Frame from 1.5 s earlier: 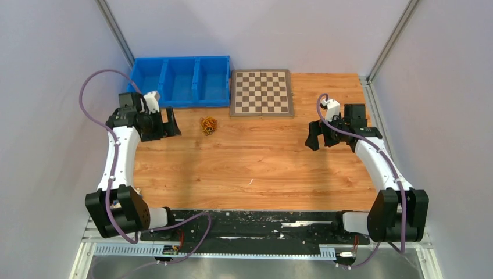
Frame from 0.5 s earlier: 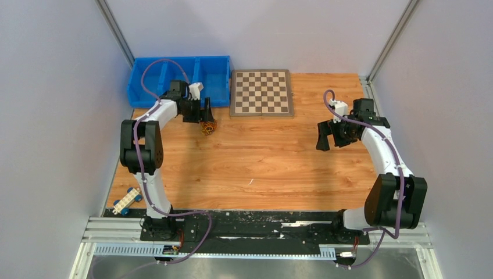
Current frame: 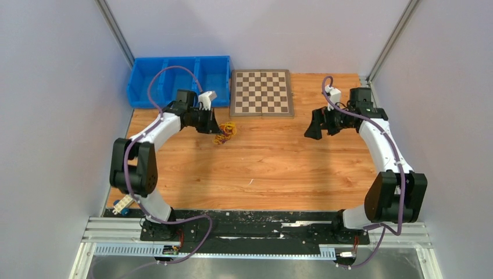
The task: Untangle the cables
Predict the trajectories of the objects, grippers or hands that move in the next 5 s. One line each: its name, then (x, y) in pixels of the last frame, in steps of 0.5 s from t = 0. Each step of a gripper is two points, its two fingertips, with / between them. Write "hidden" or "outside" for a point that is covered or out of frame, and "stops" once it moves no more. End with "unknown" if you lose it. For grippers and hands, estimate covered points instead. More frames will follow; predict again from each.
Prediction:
orange cable: (225, 133) (232, 134) (238, 135) (229, 138) (222, 139) (252, 132) (254, 128) (263, 127) (297, 123) (312, 133) (264, 144)
red-orange cable: (225, 133) (231, 134) (238, 135) (228, 138) (222, 139) (252, 132) (254, 128) (263, 127) (297, 123) (312, 133) (264, 144)
long yellow cable: (226, 133) (235, 133) (244, 134) (235, 136) (226, 137) (254, 130) (253, 127) (257, 126) (278, 121) (309, 135) (261, 151)
short yellow cable: (225, 133) (232, 134) (240, 135) (230, 138) (223, 139) (253, 132) (254, 128) (262, 127) (295, 123) (311, 133) (264, 146)
dark purple cable: (225, 133) (231, 134) (238, 135) (228, 138) (222, 139) (252, 132) (254, 128) (263, 127) (297, 123) (313, 132) (264, 144)
dark purple cable: (225, 133) (231, 134) (238, 135) (228, 138) (222, 139) (252, 132) (254, 128) (263, 127) (297, 123) (313, 132) (264, 144)
dark purple cable: (225, 133) (231, 134) (238, 135) (228, 138) (222, 139) (252, 132) (255, 128) (264, 127) (299, 123) (314, 133) (266, 144)
robot's left gripper: (222, 133)/(222, 133) (246, 133)/(246, 133) (240, 133)/(240, 133) (200, 132)/(200, 132) (219, 139)/(219, 139) (247, 129)/(247, 129) (236, 130)/(242, 135) (240, 130)/(240, 130) (205, 115)/(205, 115) (188, 122)/(198, 126) (259, 140)/(263, 149)
robot's right gripper: (304, 135)/(319, 128) (256, 138)/(262, 125) (270, 134)/(270, 134) (327, 120)/(328, 120) (307, 129)/(321, 122) (259, 141)/(263, 132) (261, 132)/(261, 131) (264, 132)/(264, 131) (309, 125)/(310, 125) (321, 135)/(322, 135) (271, 147)/(271, 147)

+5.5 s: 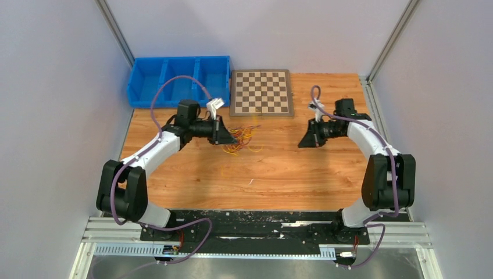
orange cable: (240, 139) (248, 138) (255, 137) (252, 146) (253, 155) (252, 153) (257, 153) (276, 149) (311, 142) (329, 146) (315, 155)
red-orange cable: (240, 139) (248, 138) (255, 137) (252, 146) (252, 155) (251, 153) (250, 153) (239, 149) (223, 142) (205, 143) (235, 139)
long yellow cable: (240, 141) (248, 140) (254, 137) (252, 146) (250, 158) (248, 157) (245, 158) (233, 153) (225, 141) (208, 143) (231, 139)
short yellow cable: (240, 139) (249, 136) (256, 135) (253, 144) (251, 156) (250, 156) (248, 156) (239, 150) (233, 142) (210, 143) (243, 140)
dark purple cable: (240, 139) (248, 138) (255, 137) (251, 145) (252, 154) (251, 153) (249, 153) (235, 149) (216, 143) (203, 144) (233, 140)
dark purple cable: (240, 139) (248, 138) (255, 137) (251, 145) (252, 154) (251, 153) (249, 153) (240, 149) (227, 143) (207, 143) (239, 143)
dark purple cable: (241, 137) (249, 137) (256, 136) (252, 145) (252, 154) (251, 153) (252, 152) (250, 147) (250, 141) (223, 135) (245, 138)
robot's left gripper: (238, 142)/(238, 142) (247, 142)/(247, 141) (256, 139)/(256, 139) (250, 147)/(250, 146) (252, 156)/(252, 156) (237, 151)/(244, 150) (242, 154)/(246, 155) (225, 144)/(225, 144) (193, 138)/(193, 138) (193, 137)/(193, 137) (229, 132)/(229, 132)
robot's right gripper: (297, 146)/(297, 145) (275, 144)/(283, 144) (260, 143)/(263, 143) (267, 150)/(270, 149) (256, 153)/(265, 152) (258, 148)/(260, 147) (262, 148)/(262, 147) (292, 144)/(293, 143) (340, 142)/(341, 142) (340, 150)/(341, 149) (300, 135)/(312, 128)

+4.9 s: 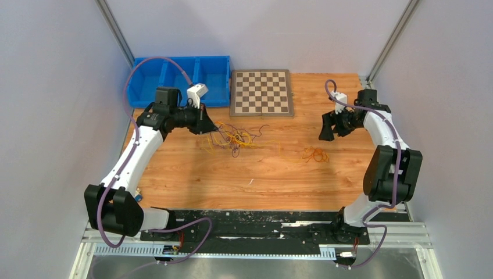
red-orange cable: (232, 138) (247, 140) (248, 134) (201, 93) (172, 112) (191, 137) (211, 152) stops
long yellow cable: (228, 139) (243, 140) (243, 134) (225, 105) (223, 106) (229, 137) (220, 159) (222, 165) (212, 167) (202, 170) (212, 177)
short yellow cable: (240, 139) (255, 144) (265, 141) (312, 138) (321, 136) (306, 134) (284, 134) (289, 130) (308, 126) (318, 127) (303, 141)
dark purple cable: (230, 139) (245, 143) (248, 135) (201, 97) (172, 106) (187, 142) (198, 150) stops
dark purple cable: (236, 142) (249, 146) (254, 137) (285, 124) (296, 141) (281, 141) (255, 144) (250, 142) (284, 130) (310, 126) (271, 148)
dark purple cable: (243, 136) (251, 142) (258, 137) (296, 121) (309, 132) (295, 132) (271, 135) (267, 125) (294, 118) (313, 118) (283, 137)
robot's left gripper: (218, 129)/(218, 129) (243, 131)/(243, 131) (241, 125)/(241, 125) (193, 96)/(193, 96) (167, 86)/(167, 86) (185, 128)/(195, 131) (241, 125)/(248, 138) (257, 144)/(257, 145) (233, 144)/(233, 144) (202, 160)/(203, 161) (220, 141)/(228, 157)
robot's right gripper: (319, 138)/(331, 132) (255, 145)/(263, 134) (262, 143)/(263, 143) (307, 129)/(307, 129) (333, 142)/(334, 142) (312, 131)/(312, 131) (274, 125)/(274, 125) (272, 117)/(273, 116) (300, 101)/(300, 101) (325, 108)/(326, 108) (293, 112)/(293, 112)

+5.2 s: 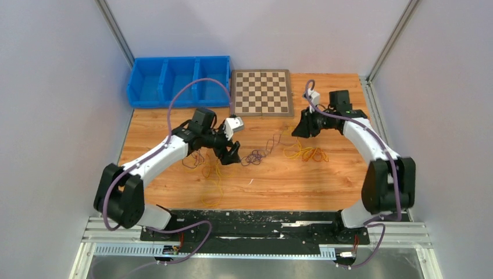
orange cable: (315, 155) (315, 155) (315, 155) (315, 155) (315, 155) (315, 155) (315, 155) (319, 154) (324, 152) stops
short yellow cable: (297, 148) (300, 159) (301, 164) (301, 164) (301, 164) (300, 164) (297, 163) (300, 160) (304, 158) (306, 159) (307, 162)
dark purple cable: (254, 157) (255, 154) (254, 154) (258, 152) (262, 149) (258, 140) (245, 123) (222, 100) (182, 60) (149, 38) (140, 34)
dark purple cable: (271, 146) (283, 157) (283, 158) (288, 157) (292, 157) (288, 153) (281, 146) (281, 142) (286, 136) (291, 142) (292, 155)
robot's left gripper: (234, 147)/(240, 161) (239, 152)/(248, 159) (248, 153)/(250, 154) (226, 131)/(230, 133) (252, 150)/(259, 154) (263, 153)/(263, 153) (234, 114)/(234, 114) (211, 89)/(211, 89) (181, 54)/(181, 54) (118, 15)/(118, 15) (132, 21)/(132, 21)
robot's right gripper: (292, 134)/(295, 132) (289, 148)/(299, 141) (274, 160)/(281, 155) (286, 154)/(287, 153) (286, 154)/(286, 153) (286, 154)/(287, 153) (289, 153)/(289, 152) (298, 149)/(298, 149) (308, 147)/(308, 147) (309, 147)/(309, 146) (306, 154)/(307, 154)

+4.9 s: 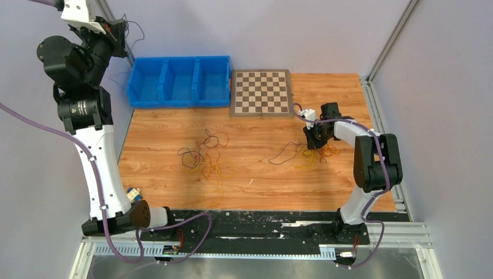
dark purple cable: (132, 33) (159, 35) (145, 32) (147, 59) (149, 86) (149, 94) stops
robot's left gripper: (123, 20)/(123, 20) (151, 23)/(151, 23) (131, 12)/(131, 12) (124, 22)/(124, 22) (120, 25)/(121, 25) (131, 46)/(149, 47) (171, 104)/(184, 111) (180, 144)/(188, 156) (185, 153)/(190, 163) (211, 163)/(211, 182) (221, 173)/(216, 191)
robot's right gripper: (308, 148)/(309, 148) (295, 147)/(305, 141) (293, 145)/(304, 139) (293, 146)/(305, 140) (292, 149)/(304, 143) (293, 150)/(304, 144) (293, 154)/(303, 148) (287, 154)/(297, 148) (284, 157)/(294, 151) (284, 159)/(293, 152) (285, 161)/(294, 155)

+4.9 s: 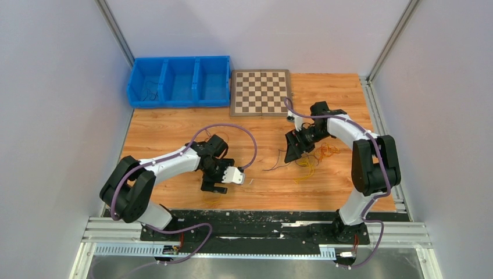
red-orange cable: (211, 156) (221, 147) (222, 138) (229, 147) (234, 150) (231, 147) stops
long yellow cable: (218, 180) (229, 152) (238, 129) (239, 128) (213, 90) (200, 66) (183, 69) (176, 77) (172, 80) stops
dark purple cable: (199, 151) (209, 152) (231, 156) (234, 157) (236, 152) stops
robot's left gripper: (220, 174)/(214, 191) (231, 172)/(231, 172) (234, 94)/(234, 94) (249, 93)/(249, 93) (231, 42)/(231, 42) outside (152, 2)/(152, 2) (149, 18)/(150, 18) (162, 31)/(171, 29) (125, 58)/(140, 58) (146, 80)/(153, 84)
robot's right gripper: (285, 161)/(294, 155) (285, 161)/(294, 154) (278, 138)/(286, 124) (236, 128)/(240, 103) (235, 143)/(236, 141) (248, 164)/(250, 159) (246, 155)/(255, 142) (256, 138)/(267, 126) (266, 132)/(278, 121) (267, 133)/(279, 122) (267, 135)/(279, 125)

